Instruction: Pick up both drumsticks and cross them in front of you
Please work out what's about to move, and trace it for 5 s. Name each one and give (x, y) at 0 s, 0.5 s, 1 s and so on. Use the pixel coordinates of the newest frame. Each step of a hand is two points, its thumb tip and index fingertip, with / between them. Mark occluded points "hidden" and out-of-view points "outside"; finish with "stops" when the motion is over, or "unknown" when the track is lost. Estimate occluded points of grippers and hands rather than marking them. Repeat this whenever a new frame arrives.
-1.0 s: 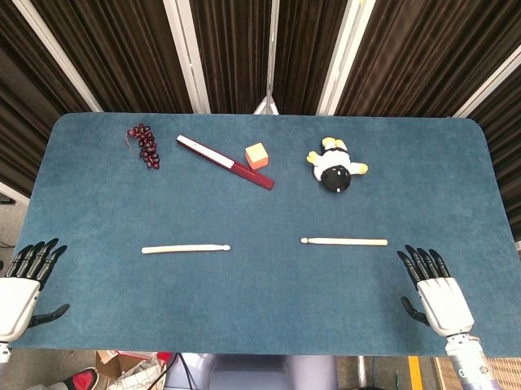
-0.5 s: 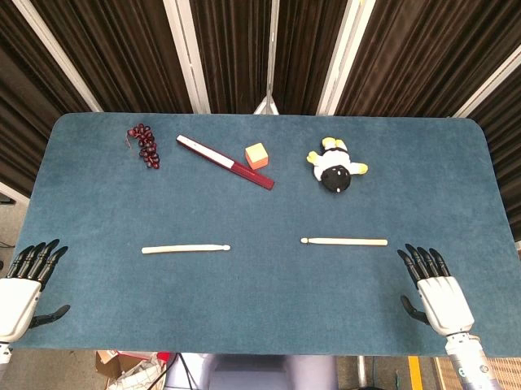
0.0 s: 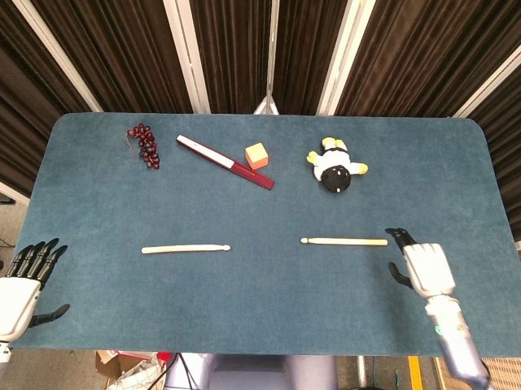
wooden drumstick: (344, 241) (344, 241) (344, 241) (344, 241) (339, 239) (339, 236) (338, 232) (339, 230) (341, 229) (339, 228) (327, 221)
wooden drumstick: (186, 248) (186, 248) (186, 248) (186, 248) (186, 248) (186, 248) (186, 248) (186, 248) (186, 251) (193, 241) (211, 223)
left robot hand: (69, 305)/(67, 246) (70, 304)/(67, 245) (70, 303)/(68, 244) (71, 302)/(68, 244) (77, 296)/(75, 240) (105, 258)/(108, 223) (151, 253)/(157, 226) (174, 256)/(178, 236) (177, 258)/(179, 245) (184, 249)/(182, 239) (199, 230)/(196, 222)
right robot hand: (390, 263)/(386, 231) (370, 252)/(366, 229) (364, 248)/(362, 233) (363, 247)/(362, 237) (356, 248)/(357, 240) (355, 246)/(358, 238) (354, 243)/(357, 235) (355, 242)/(358, 234) (357, 241)/(360, 233) (354, 241)/(357, 232) (341, 235)/(346, 227)

